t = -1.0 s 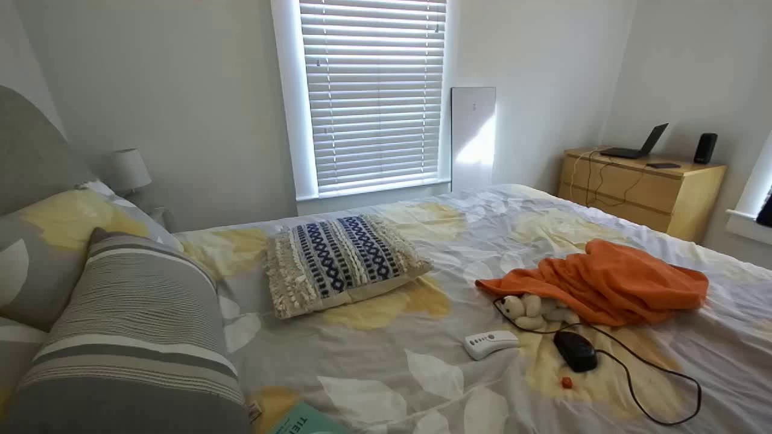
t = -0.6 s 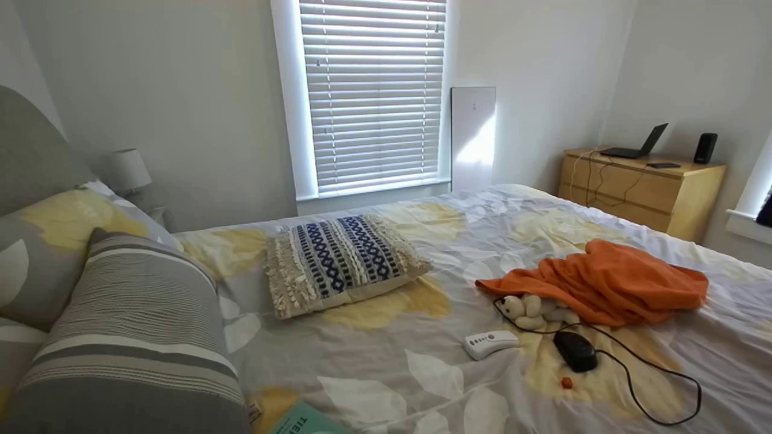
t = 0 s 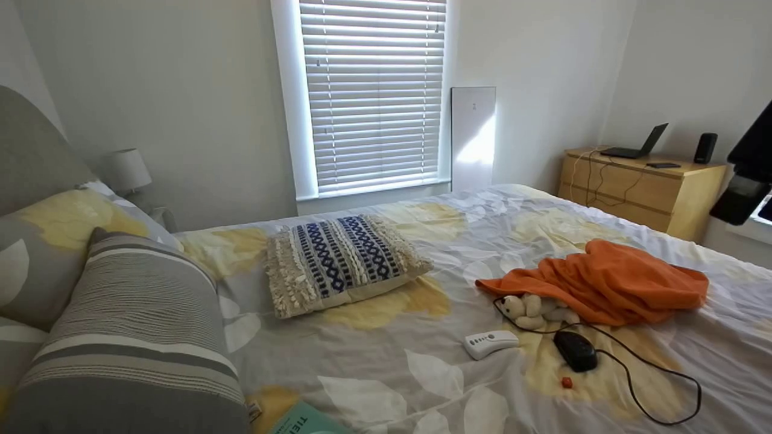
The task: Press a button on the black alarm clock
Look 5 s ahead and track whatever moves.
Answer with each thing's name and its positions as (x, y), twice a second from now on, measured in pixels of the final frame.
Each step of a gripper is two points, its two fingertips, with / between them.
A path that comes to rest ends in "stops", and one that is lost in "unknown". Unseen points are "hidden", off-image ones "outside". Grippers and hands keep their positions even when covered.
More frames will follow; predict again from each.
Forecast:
gripper: (770, 222)/(726, 223) (739, 263)/(702, 266) (726, 287)/(695, 292) (722, 284)/(691, 289) (709, 288)/(681, 290) (659, 289)/(637, 287) (616, 298)/(611, 296) (602, 325)/(602, 325) stops

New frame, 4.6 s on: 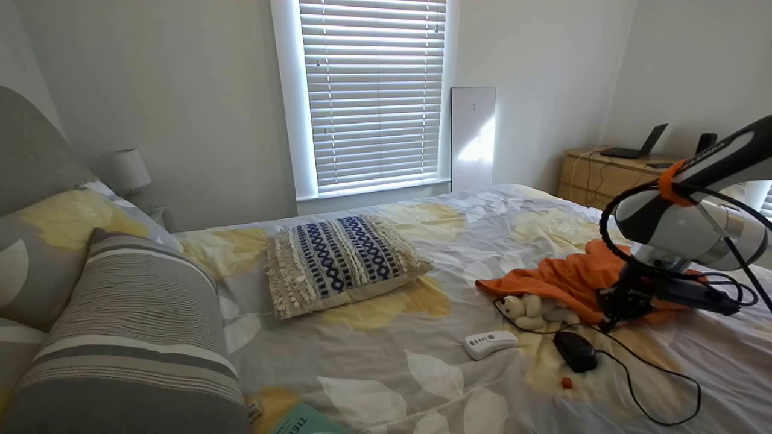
gripper: (604, 330)/(604, 330) (599, 330)/(599, 330) (595, 336)/(595, 336) (592, 339)/(592, 339) (589, 338)/(589, 338) (586, 339)/(586, 339) (586, 344)/(586, 344) (585, 351)/(584, 351) (584, 356)/(584, 356) (595, 349)/(594, 349) (608, 334)/(605, 334)

